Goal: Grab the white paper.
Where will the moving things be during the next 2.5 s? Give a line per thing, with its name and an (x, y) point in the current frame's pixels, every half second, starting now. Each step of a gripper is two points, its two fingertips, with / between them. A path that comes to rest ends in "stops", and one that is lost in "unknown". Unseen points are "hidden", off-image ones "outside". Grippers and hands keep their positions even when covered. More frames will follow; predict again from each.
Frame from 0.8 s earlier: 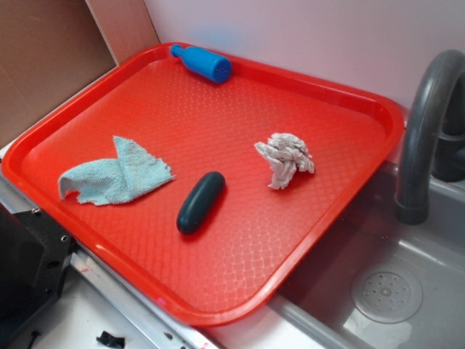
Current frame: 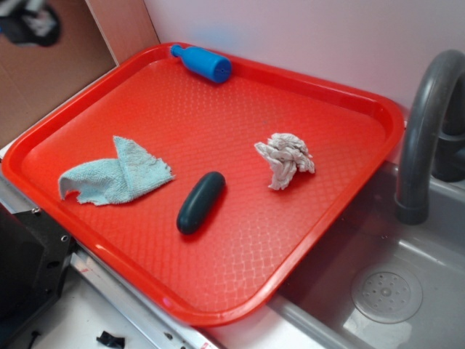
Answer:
crumpled white paper: (285, 159) (285, 159) (285, 159) (279, 152) (268, 142) (260, 134)
robot's right gripper: outside/(32, 38) (127, 93)/(183, 87) (213, 141)/(270, 144) (251, 161)/(307, 167) (261, 171)/(297, 178) (242, 127)/(260, 130)

